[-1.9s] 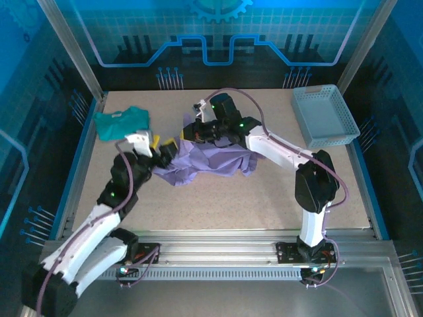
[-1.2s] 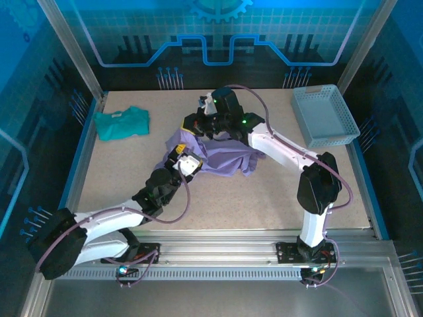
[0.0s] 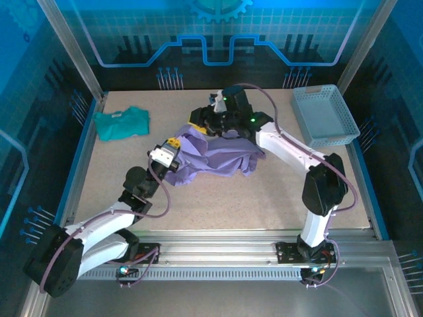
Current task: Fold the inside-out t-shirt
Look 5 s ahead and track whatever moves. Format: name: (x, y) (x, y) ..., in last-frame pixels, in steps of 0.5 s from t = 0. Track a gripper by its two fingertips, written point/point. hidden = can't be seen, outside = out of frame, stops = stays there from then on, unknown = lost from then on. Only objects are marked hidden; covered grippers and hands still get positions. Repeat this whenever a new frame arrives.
purple t-shirt: (210, 155) (209, 157) (209, 157) (209, 157) (209, 157) (208, 157) (194, 134) (194, 143) (195, 153) (198, 161) (198, 161)
robot's left gripper: (177, 138)/(178, 138) (172, 135)/(172, 135) (171, 137)/(171, 137) (171, 136)/(171, 136) (172, 137)/(172, 137) (169, 135)/(169, 135) (118, 86)/(119, 86) (97, 60)/(97, 60) (114, 97)/(115, 97) (126, 125)/(126, 125) (129, 126)/(129, 126)
robot's right gripper: (188, 121)/(194, 126) (232, 125)/(246, 128) (251, 158)/(268, 158) (251, 152)/(265, 154) (261, 154)/(268, 156) (264, 149)/(264, 149) (287, 98)/(287, 98) (290, 83)/(290, 83) (256, 181)/(256, 181) (251, 176)/(260, 176) (236, 163)/(248, 159)

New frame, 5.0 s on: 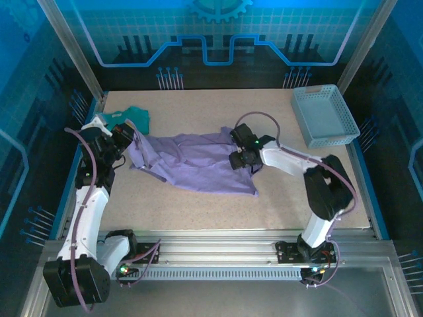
purple t-shirt: (198, 161) (198, 161) (198, 161) (198, 161) (196, 140) (196, 130) (192, 114) (183, 82) (196, 115) (205, 142) (201, 145)
robot's left gripper: (129, 126)/(129, 126) (130, 125)/(130, 125) (131, 126)/(131, 126) (131, 126)/(131, 126) (127, 111)/(127, 111) (56, 59)/(56, 58) (125, 71)/(126, 71) (78, 18)/(78, 18) (42, 46)/(42, 45) (108, 25)/(108, 25) (146, 64)/(155, 60)
robot's right gripper: (236, 163)/(248, 159) (238, 162)/(248, 158) (245, 161)/(251, 158) (249, 159)/(250, 158) (264, 116)/(264, 116) (318, 83)/(318, 83) (288, 78)/(288, 78) (323, 43)/(323, 43) (361, 75)/(361, 75) (311, 49)/(311, 49) (266, 71)/(273, 71)

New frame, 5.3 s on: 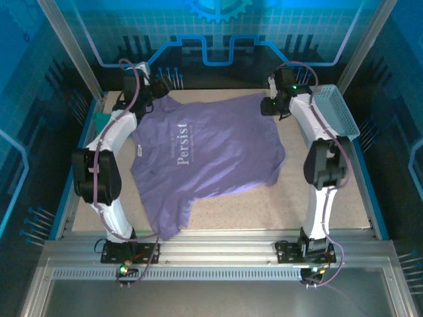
robot's left gripper: (156, 87)/(167, 81) (239, 162)/(247, 173) (246, 183)/(248, 188) (243, 173)/(243, 173) (237, 173)/(237, 173) stops
robot's right gripper: (265, 111)/(275, 110) (275, 166)/(287, 168) (269, 177)/(275, 179) (258, 146)/(260, 146) (255, 163)/(265, 161) (247, 162)/(255, 159) (255, 162)/(266, 160) (260, 158)/(266, 157) (260, 152)/(270, 151) (260, 152)/(262, 152) (265, 136)/(265, 136)

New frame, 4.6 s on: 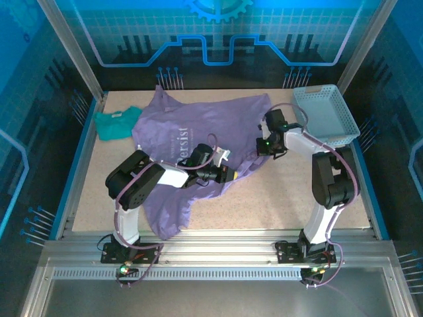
purple t-shirt: (196, 148) (196, 148) (196, 148) (196, 148) (196, 148) (196, 148) (196, 148) (196, 148) (198, 147) (202, 140) (202, 140)
robot's left gripper: (236, 175)/(236, 175) (238, 171)/(238, 171) (238, 170)/(238, 170) (235, 171)/(236, 171) (235, 172)/(235, 172) (235, 172)/(235, 172) (235, 172)/(235, 172) (205, 162)/(212, 161) (193, 161)/(202, 157) (198, 145)/(207, 141) (174, 199)/(187, 197)
robot's right gripper: (261, 151)/(261, 151) (261, 136)/(261, 136) (266, 141)/(266, 141) (261, 144)/(261, 144) (257, 145)/(258, 146) (258, 150)/(264, 151) (262, 148)/(262, 148) (261, 139)/(261, 139) (266, 138)/(266, 138) (275, 135)/(275, 135) (268, 137)/(268, 137)

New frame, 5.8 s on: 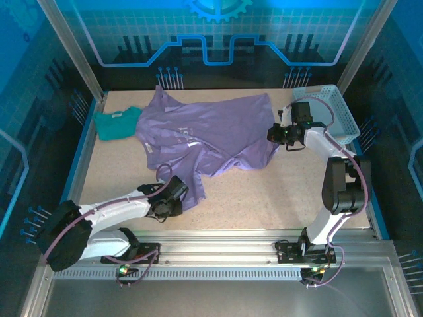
purple t-shirt: (202, 140) (207, 128) (214, 126) (220, 129) (205, 100) (197, 131) (208, 148) (213, 154) stops
robot's left gripper: (172, 210)/(176, 210) (161, 157)/(161, 157) (68, 90)/(69, 90) (113, 60)/(113, 60) (61, 58)/(61, 58) (20, 48)/(21, 48) (127, 35)/(127, 35) (154, 73)/(163, 70) (162, 113)/(171, 107) (180, 162)/(190, 156) (181, 165)/(192, 160)
robot's right gripper: (268, 137)/(268, 137) (276, 125)/(276, 125) (340, 105)/(341, 105) (320, 79)/(320, 79) (341, 74)/(341, 74) (372, 87)/(372, 87) (307, 58)/(307, 58) (273, 86)/(279, 86) (273, 133)/(284, 133) (284, 187)/(294, 189) (288, 196)/(298, 199)

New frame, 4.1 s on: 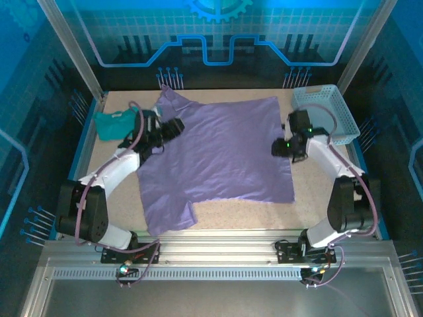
purple t-shirt: (213, 154) (213, 154) (213, 154) (213, 154) (213, 152) (213, 152) (213, 152) (213, 151) (214, 144) (215, 137) (215, 135)
robot's left gripper: (171, 130)/(181, 124) (180, 164)/(191, 159) (182, 165)/(192, 160) (180, 170)/(191, 165) (167, 200)/(180, 194) (146, 226)/(160, 217) (153, 232)/(160, 228) (160, 226)/(160, 226) (150, 179)/(150, 179) (150, 151)/(151, 151) (150, 138)/(150, 138)
robot's right gripper: (275, 152)/(286, 152) (285, 188)/(296, 191) (289, 198)/(297, 201) (292, 194)/(293, 194) (295, 184)/(295, 184) (291, 183)/(291, 183) (288, 182)/(288, 182) (291, 182)/(291, 182) (294, 172)/(294, 172) (291, 157)/(291, 157) (287, 144)/(287, 145)

